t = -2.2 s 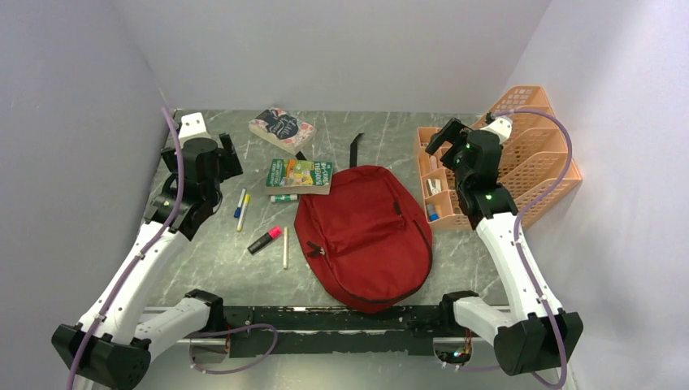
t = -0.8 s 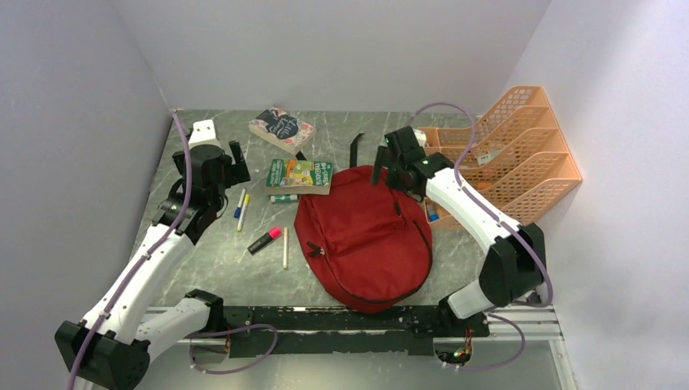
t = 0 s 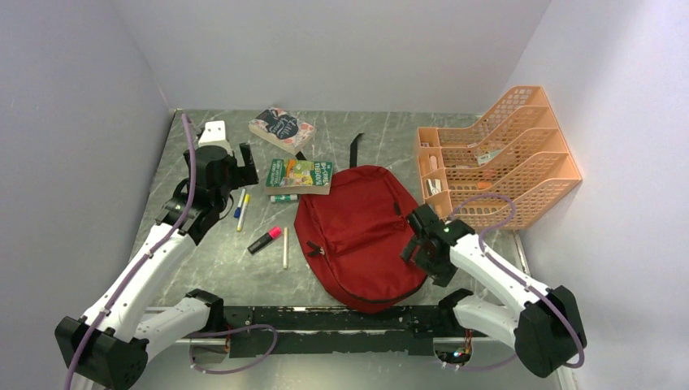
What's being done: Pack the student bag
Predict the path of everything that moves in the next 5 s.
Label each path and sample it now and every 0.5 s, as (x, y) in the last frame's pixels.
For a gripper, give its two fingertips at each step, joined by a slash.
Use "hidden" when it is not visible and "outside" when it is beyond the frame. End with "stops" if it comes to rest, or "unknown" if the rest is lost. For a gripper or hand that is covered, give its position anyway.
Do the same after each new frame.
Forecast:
red backpack: (363, 237) (361, 236) (355, 227) (352, 215) stops
green paperback book: (299, 177) (299, 177) (292, 173) (284, 168) stops
robot's left gripper: (216, 167)/(249, 163) (219, 167)/(253, 163) (258, 207)/(282, 202) (264, 211)/(287, 205) (267, 209)/(289, 203) (264, 204)/(287, 198) (267, 205)/(290, 200) (267, 205)/(291, 201) (267, 205)/(291, 201) (267, 206)/(291, 202) (275, 210)/(297, 205)
robot's right gripper: (409, 262)/(434, 281) (408, 265)/(413, 271) (401, 256)/(401, 256) (404, 225)/(410, 227) (393, 199)/(411, 207) (309, 235)/(324, 238) (307, 243)/(316, 247) (310, 240)/(320, 245) (312, 234)/(320, 239) (318, 234)/(318, 234) (320, 237)/(320, 237)

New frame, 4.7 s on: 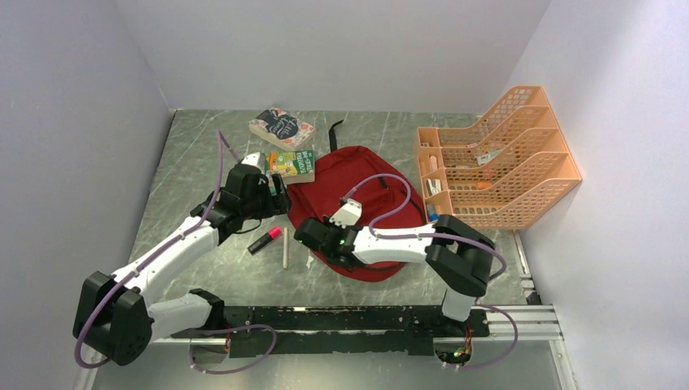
robot's left gripper: (268, 207)/(291, 202) (289, 217)/(310, 212) (313, 230)/(331, 227) (325, 224)/(325, 224) (320, 221)/(320, 221) (317, 219)/(317, 219) (297, 205)/(312, 202) (317, 226)/(336, 222) (337, 255)/(355, 251) (341, 258)/(358, 254) (340, 256)/(340, 256)
robot's right gripper: (320, 237)/(320, 237) (325, 241)/(325, 241) (325, 242)/(325, 242) (330, 247)/(330, 247) (349, 264)/(349, 264) (373, 271)/(373, 271) (376, 275)/(376, 275) (366, 267)/(366, 267) (366, 267)/(366, 267) (366, 267)/(366, 267) (377, 266)/(377, 266)

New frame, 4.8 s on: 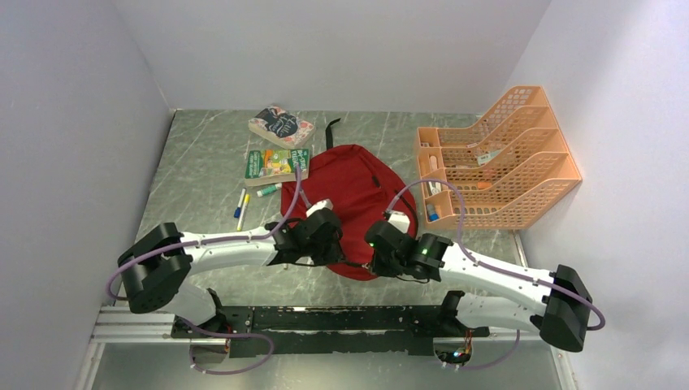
red backpack: (350, 211) (348, 213) (345, 214) (342, 216) (339, 217) stops
robot's left gripper: (343, 258)/(345, 257) (324, 248)/(324, 248) (313, 244)/(313, 244) (303, 240)/(303, 240) (311, 214)/(328, 219) (370, 237)/(382, 255) (379, 245)/(387, 255) (371, 254)/(371, 254) (367, 257)/(367, 257) stops
robot's right gripper: (371, 268)/(371, 268) (391, 261)/(391, 261) (414, 240)/(414, 240) (411, 225)/(411, 225) (401, 229)/(401, 229) (397, 229)/(397, 229) (396, 229)/(396, 229) (401, 228)/(401, 228) (405, 219)/(405, 219) (397, 205)/(397, 205) (395, 194)/(401, 196)

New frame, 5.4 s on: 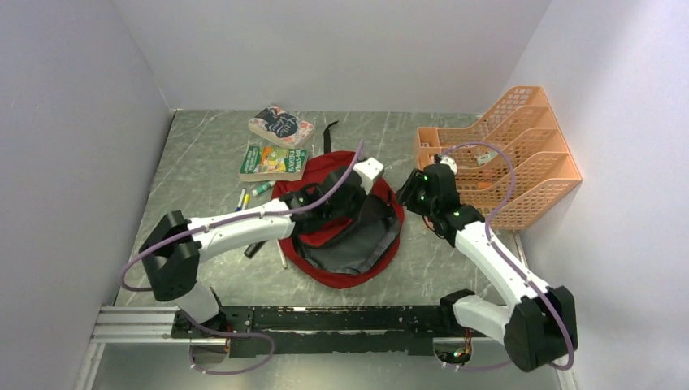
robot's left gripper: (365, 202)/(365, 202) (357, 179)/(357, 179) (336, 163)/(336, 163) (323, 156)/(334, 167) (306, 150)/(321, 159) (263, 158)/(285, 163) (271, 176)/(292, 177) (245, 154)/(260, 148) (246, 160)/(259, 155) (245, 165)/(257, 160) (249, 164)/(258, 161)
robot's right gripper: (397, 194)/(410, 199) (388, 205)/(402, 210) (383, 213)/(397, 217) (361, 216)/(368, 218) (324, 214)/(326, 214) (301, 204)/(305, 204) (306, 191)/(316, 192) (300, 154)/(316, 157) (298, 159)/(315, 166) (292, 159)/(309, 168) (287, 158)/(301, 169)

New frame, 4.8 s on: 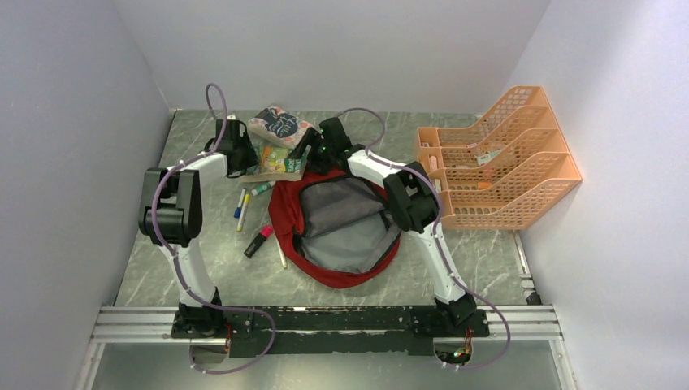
green paperback book: (271, 163) (265, 165) (269, 166) (283, 159) (296, 162) (306, 161) (311, 166) (314, 171) (317, 179) (317, 181) (357, 179)
robot's left gripper: (247, 165)/(257, 161) (253, 163)/(261, 160) (251, 156)/(264, 151) (248, 127)/(265, 124) (269, 135)/(280, 148) (288, 137)/(296, 161) (303, 156)/(306, 174) (310, 165)/(310, 171) (313, 175)/(313, 181) (315, 173)/(315, 180) (317, 143)/(323, 176)
robot's right gripper: (289, 158)/(305, 169) (287, 163)/(294, 169) (292, 161)/(296, 163) (302, 153)/(306, 153) (312, 155)/(316, 152) (318, 156)/(320, 151) (321, 158)/(323, 152) (325, 169)/(328, 149) (329, 177)/(330, 157) (326, 178)/(326, 174) (372, 165)/(378, 164)

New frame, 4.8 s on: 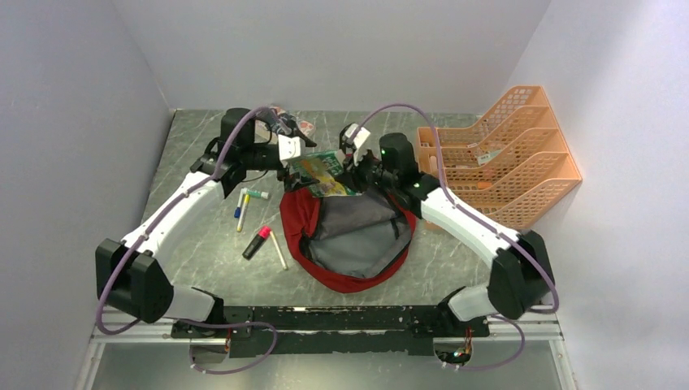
red backpack: (348, 224) (348, 223) (348, 222) (348, 222) (348, 222) (349, 220) (356, 219) (358, 217) (358, 216) stops
green paperback book: (325, 175) (407, 186) (452, 194) (450, 196) (447, 199) (431, 213) (403, 227) (378, 214) (372, 200) (366, 191) hidden
robot's left gripper: (317, 148)/(320, 181) (357, 187)/(362, 220) (354, 213)/(356, 240) (350, 214)/(352, 237) (351, 215)/(351, 223) (355, 196)/(355, 196) (362, 173)/(362, 173) (367, 167)/(367, 167) (367, 173)/(367, 173) stops
robot's right gripper: (337, 175)/(340, 171) (427, 180)/(432, 183) (455, 198)/(460, 202) (455, 200)/(460, 204) (450, 203)/(454, 207) (437, 215)/(441, 220) (412, 227)/(415, 232) (385, 214)/(387, 218) (373, 193)/(374, 198) (357, 180)/(358, 184) (347, 179)/(349, 183)

